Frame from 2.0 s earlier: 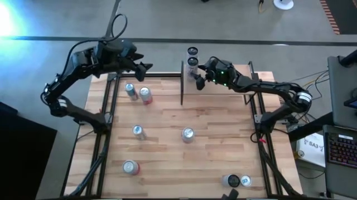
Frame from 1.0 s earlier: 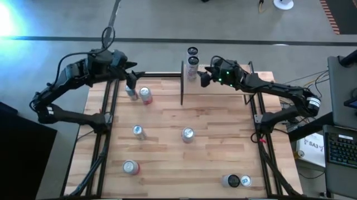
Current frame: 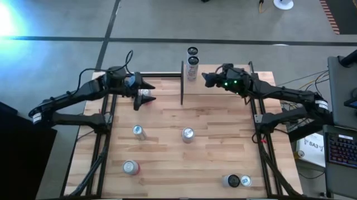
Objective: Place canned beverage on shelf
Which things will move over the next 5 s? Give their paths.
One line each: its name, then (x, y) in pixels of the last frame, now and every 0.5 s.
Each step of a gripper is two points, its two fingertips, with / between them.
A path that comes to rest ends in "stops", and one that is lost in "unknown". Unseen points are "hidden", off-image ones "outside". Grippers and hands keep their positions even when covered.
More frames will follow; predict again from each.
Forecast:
tall silver can with black lid: (231, 181) (231, 181) (231, 181) (231, 181) (231, 181) (231, 181) hidden hidden (201, 142) (199, 129) (195, 115)
robot's left gripper: (155, 89)/(156, 98) (159, 94)/(158, 103) (170, 100)/(168, 108) (181, 114)/(182, 124) (183, 130)/(187, 139) (194, 143)/(196, 153) (188, 151)/(189, 161) (176, 147)/(177, 156) (179, 139)/(179, 150) (190, 123)/(190, 137) (198, 111)/(199, 124)
robot's right gripper: (202, 74)/(208, 74) (205, 108)/(214, 107) (211, 152)/(218, 145) (233, 186)/(237, 174) (236, 192)/(236, 174) (234, 193)/(235, 175) (231, 189)/(233, 174) (226, 183)/(229, 173) (209, 154)/(215, 146) (201, 130)/(207, 121) (198, 116)/(206, 110)

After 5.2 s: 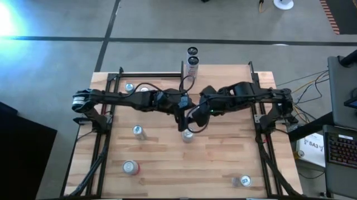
tall silver can with black lid: (194, 111) hidden (191, 83) stops
robot's left gripper: (198, 108)/(199, 119) (199, 102)/(200, 111) (191, 83)/(192, 90) (191, 81)/(192, 88) (195, 79)/(195, 87) (191, 77)/(192, 85) (192, 79)/(192, 86) (192, 78)/(193, 86) (191, 75)/(192, 85) (183, 73)/(185, 84) (181, 79)/(183, 87)
robot's right gripper: (198, 114)/(206, 108) (197, 105)/(207, 98) (202, 91)/(213, 85) (199, 91)/(210, 86) (199, 89)/(210, 86) (199, 88)/(210, 85) (198, 91)/(209, 89) (198, 94)/(209, 91) (198, 98)/(208, 95) stops

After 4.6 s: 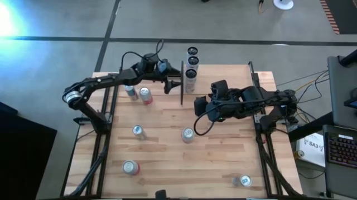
robot's left gripper: (180, 73)/(183, 83) (182, 80)/(183, 88) (183, 85)/(183, 85) (186, 86)/(186, 87) (186, 87)/(186, 87) (175, 82)/(175, 82) (151, 90)/(151, 91) (149, 123)/(148, 123) (152, 121)/(152, 121) (153, 122)/(153, 122) (154, 116)/(155, 117)
robot's right gripper: (198, 99)/(208, 95) (198, 98)/(208, 95) (198, 98)/(208, 94) (198, 98)/(208, 95) (198, 98)/(208, 95) (197, 109)/(206, 104) (187, 139)/(194, 129) (183, 147)/(187, 135) (184, 144)/(189, 131) (187, 140)/(188, 126) (187, 140)/(186, 127)

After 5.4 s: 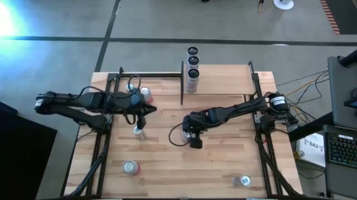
silver can with red band: (188, 135) (189, 131) (203, 110) (211, 83) (209, 68) (206, 66) stops
robot's left gripper: (157, 109)/(157, 109) (153, 105)/(153, 105) (153, 92)/(153, 92) (155, 84)/(155, 84) (158, 78)/(158, 78) (157, 76)/(157, 76) (157, 75)/(157, 75) (157, 75)/(157, 75) (145, 69)/(145, 69) (147, 85)/(147, 85) (145, 89)/(148, 92)
robot's right gripper: (188, 140)/(188, 129) (185, 136)/(188, 127) (205, 113)/(212, 106) (210, 84)/(218, 79) (206, 69)/(213, 64) (203, 66)/(208, 59) (203, 67)/(207, 59) (203, 67)/(208, 58) (206, 61)/(213, 53) (210, 54)/(219, 48) (207, 56)/(215, 50)

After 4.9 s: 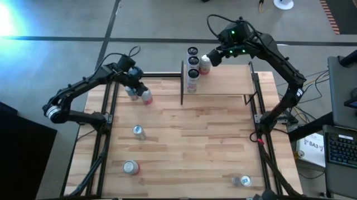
silver can with pink band: (146, 96) (146, 94) (148, 101) (147, 111) (144, 116) (145, 116) (152, 111) (158, 106) (170, 116) (179, 131) (183, 138)
robot's left gripper: (146, 88)/(148, 90) (144, 90)/(150, 95) (143, 86)/(148, 91) (148, 97)/(151, 102) (143, 109)/(144, 116) (140, 114)/(137, 123) (144, 106)/(142, 114) (156, 99)/(153, 107) (170, 111)/(165, 118) (182, 127)/(177, 135) (184, 134)/(179, 143)
robot's right gripper: (207, 56)/(216, 49) (207, 58)/(215, 52) (207, 58)/(215, 52) (207, 56)/(216, 50) (208, 57)/(218, 51) (206, 64)/(215, 57) (206, 64)/(216, 58) (206, 76)/(217, 71) (199, 112)/(208, 107) (191, 130)/(197, 124) (189, 143)/(193, 136)

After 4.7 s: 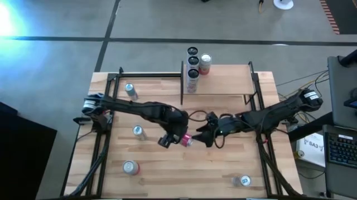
silver can with pink band: (182, 138) (183, 138) (184, 137) (187, 131) (191, 122) (193, 114) (195, 108) (196, 106) (197, 105) (189, 114) (176, 121)
robot's left gripper: (181, 132)/(176, 140) (184, 134)/(180, 142) (184, 132)/(180, 141) (183, 129)/(180, 141) (178, 107)/(178, 120) (184, 105)/(181, 113) (198, 100)/(196, 111) (202, 99)/(199, 111) (201, 99)/(198, 111) (190, 105)/(190, 114) (180, 121)/(180, 130)
robot's right gripper: (192, 137)/(196, 131) (186, 143)/(190, 136) (186, 144)/(190, 138) (187, 141)/(190, 135) (196, 129)/(195, 123) (198, 125)/(196, 117) (200, 117)/(197, 108) (205, 114)/(202, 104) (204, 113)/(201, 103) (197, 116)/(196, 106) (200, 116)/(201, 107)

